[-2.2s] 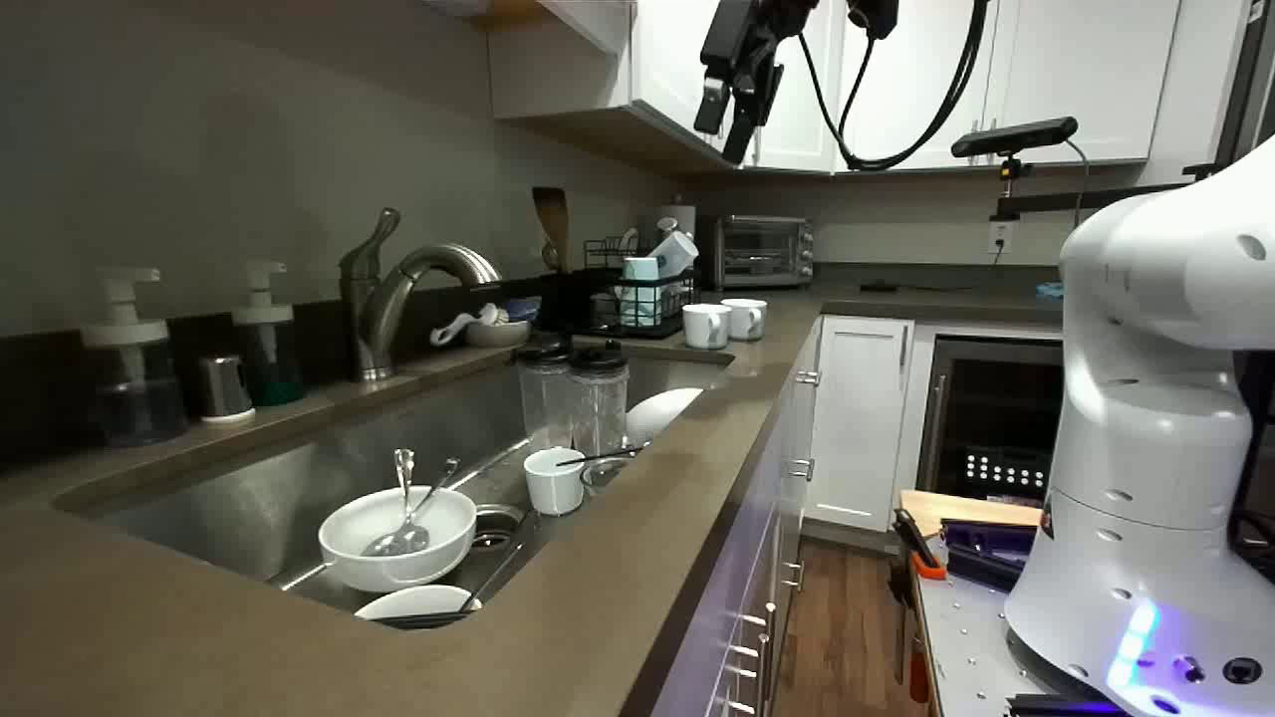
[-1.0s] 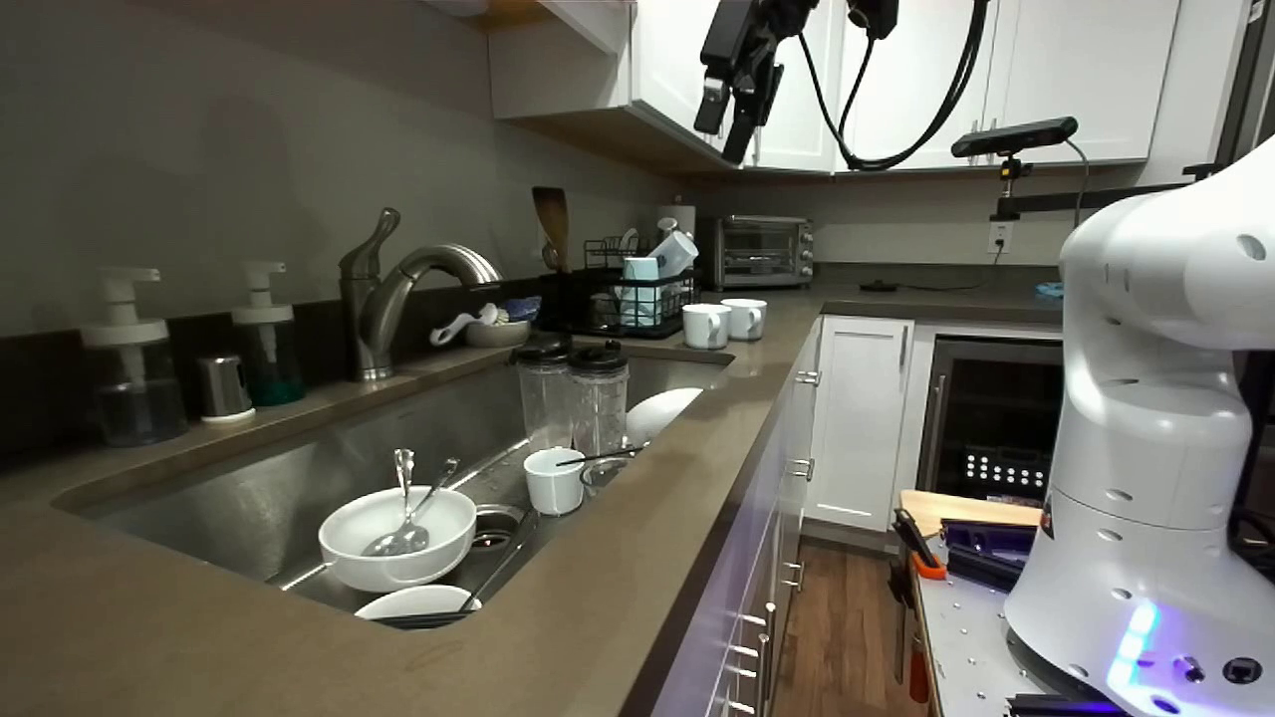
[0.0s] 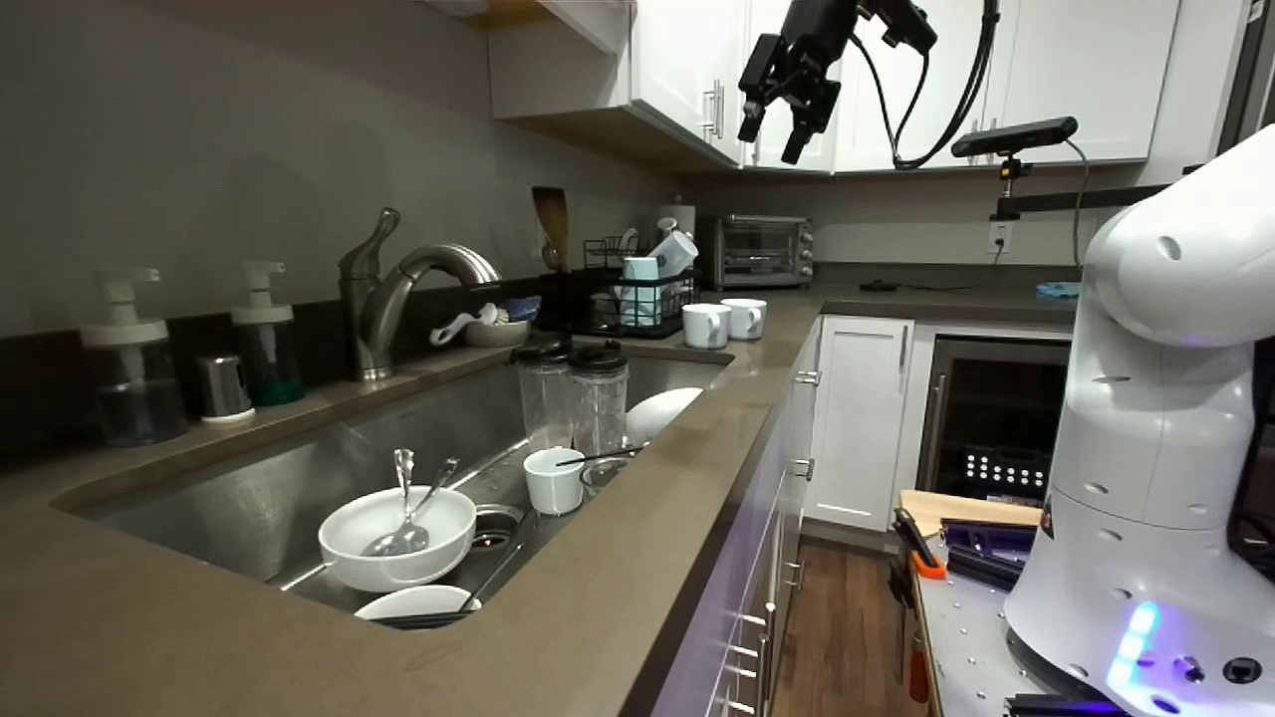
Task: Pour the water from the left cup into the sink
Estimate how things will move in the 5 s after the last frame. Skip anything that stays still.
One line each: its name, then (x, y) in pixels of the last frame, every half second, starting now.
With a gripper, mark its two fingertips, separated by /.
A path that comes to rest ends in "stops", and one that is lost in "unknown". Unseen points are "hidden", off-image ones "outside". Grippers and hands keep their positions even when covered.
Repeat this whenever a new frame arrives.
gripper: (787, 163)/(746, 144) (802, 189)/(755, 184) (800, 212)/(750, 209) (774, 233)/(725, 231) (762, 269)/(713, 271) (762, 277)/(713, 279) (765, 297)/(716, 302) (757, 311)/(709, 317) (745, 316)/(697, 321) (742, 327)/(694, 332) (730, 340)/(700, 342)

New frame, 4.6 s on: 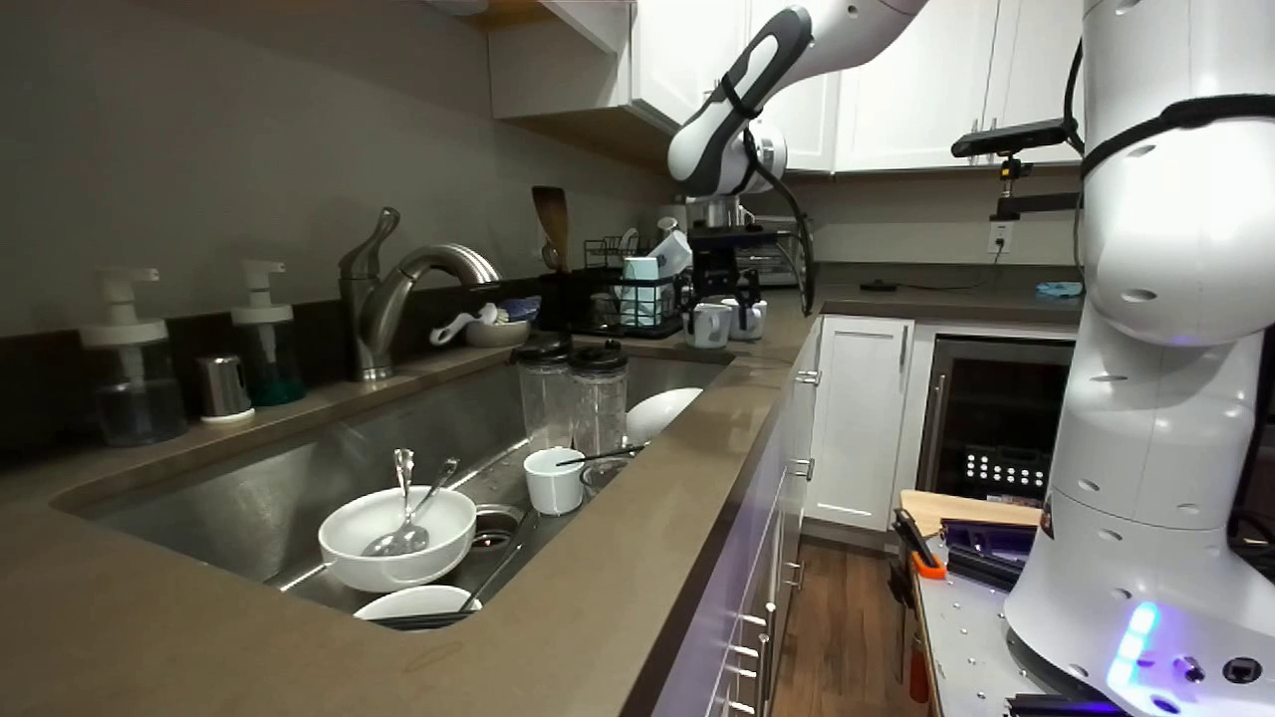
white cup: (707, 325) (707, 325) (707, 325) (707, 323) (706, 316) (708, 301) (699, 305) (683, 310) (656, 319) stops
gripper: (742, 330)/(694, 334) (727, 341)/(702, 343) (718, 341)/(709, 342) (717, 341)/(709, 342) (716, 332)/(708, 333) (722, 315)/(714, 315) (722, 320)/(714, 321) (706, 330)/(697, 332) (680, 341)/(671, 344) stops

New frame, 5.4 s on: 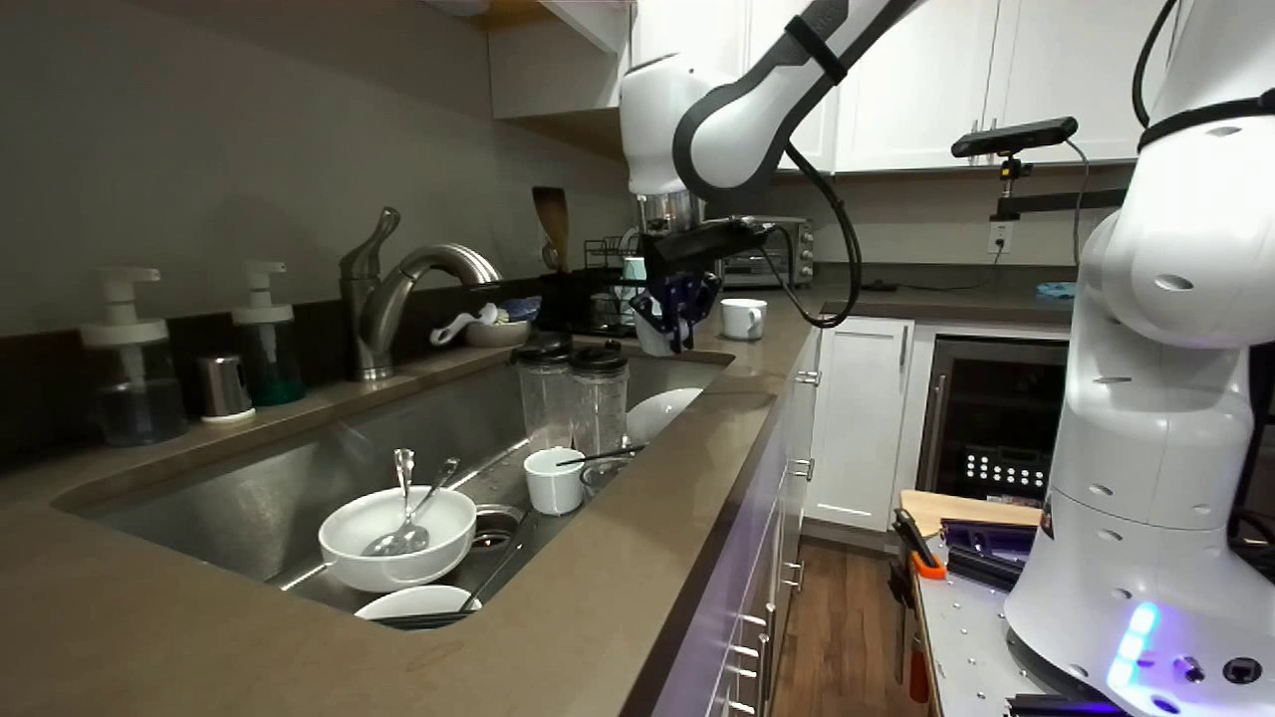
white cup: (659, 327) (658, 318) (649, 315) (644, 323) (641, 336) (638, 354) (632, 380) (634, 380) (632, 371) (628, 335) (622, 317)
gripper: (687, 347)/(677, 350) (689, 334)/(681, 339) (687, 330)/(679, 336) (686, 336)/(679, 343) (694, 336)/(690, 344) (690, 354)/(687, 363) (687, 378)/(685, 388) (688, 377)/(686, 388) (687, 368)/(686, 379) (677, 313)/(679, 323) (666, 282)/(671, 292)

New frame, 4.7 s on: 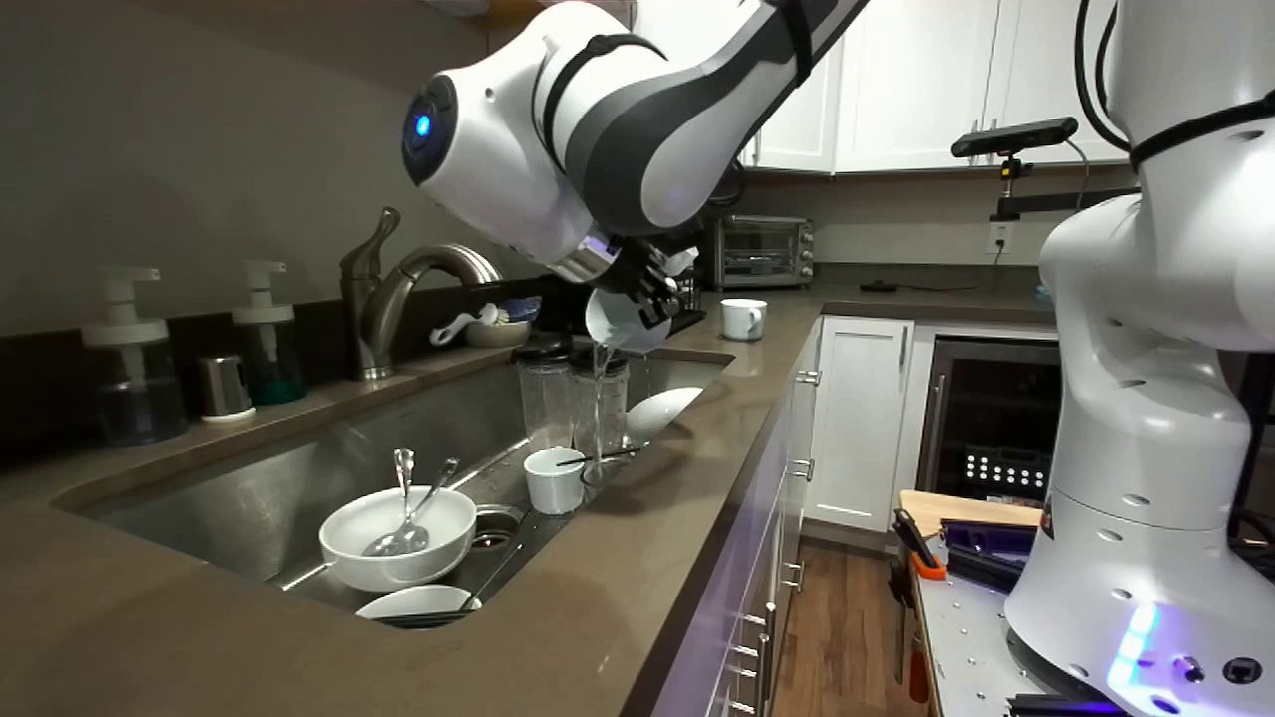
white cup: (626, 317) (618, 317) (613, 304) (610, 294) (608, 295) (606, 312) (580, 344) (533, 377) (474, 396) (407, 406) (361, 416)
gripper: (674, 292)/(677, 303) (657, 280)/(664, 289) (656, 265)/(664, 274) (663, 241)/(671, 250) (661, 229)/(670, 238) (647, 266)/(655, 275) (632, 312)/(639, 322) (591, 347)/(597, 358) (545, 371)/(551, 384) (491, 387)/(496, 400) (455, 402)/(460, 414)

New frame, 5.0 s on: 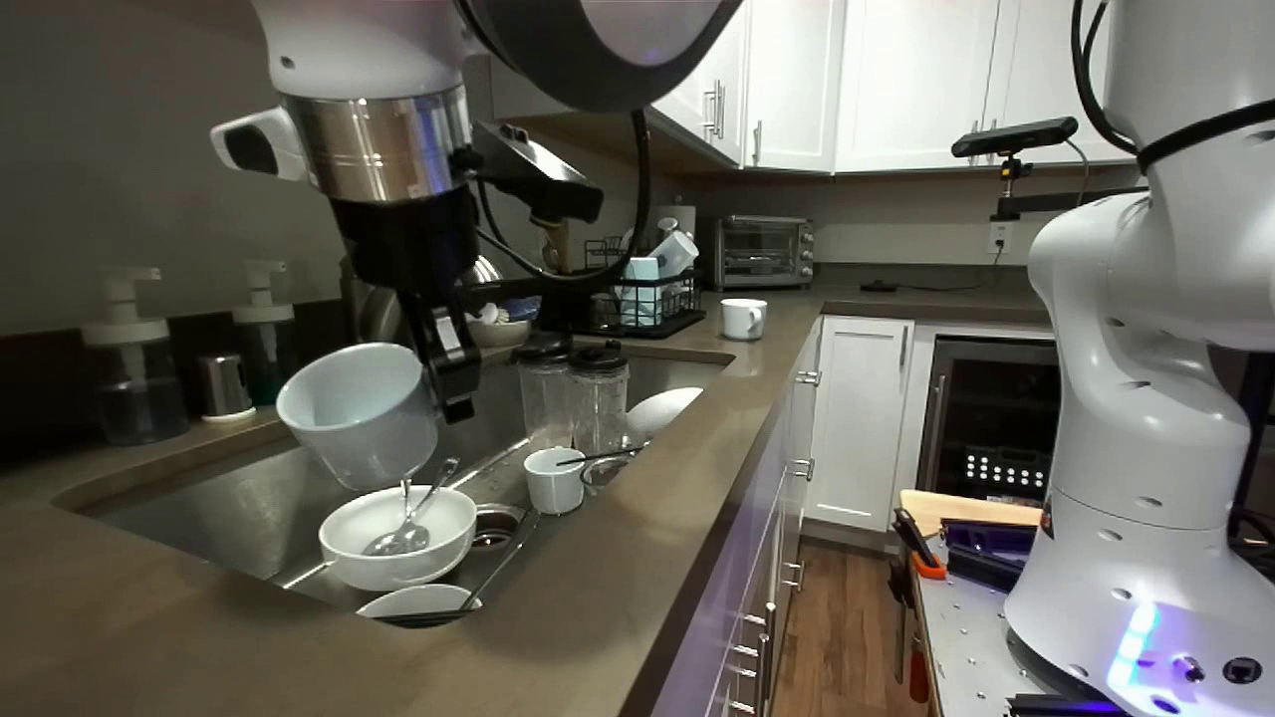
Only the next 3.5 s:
white cup: (361, 416) (310, 446) (226, 507) (142, 562) (60, 613) (33, 628) (26, 635) (24, 635)
gripper: (455, 402)/(460, 414) (423, 428)/(429, 440) (373, 474)/(379, 489) (305, 543)/(311, 559) (225, 592)/(229, 610) (204, 611)/(206, 631) (195, 573)/(196, 634) (240, 490)/(234, 577)

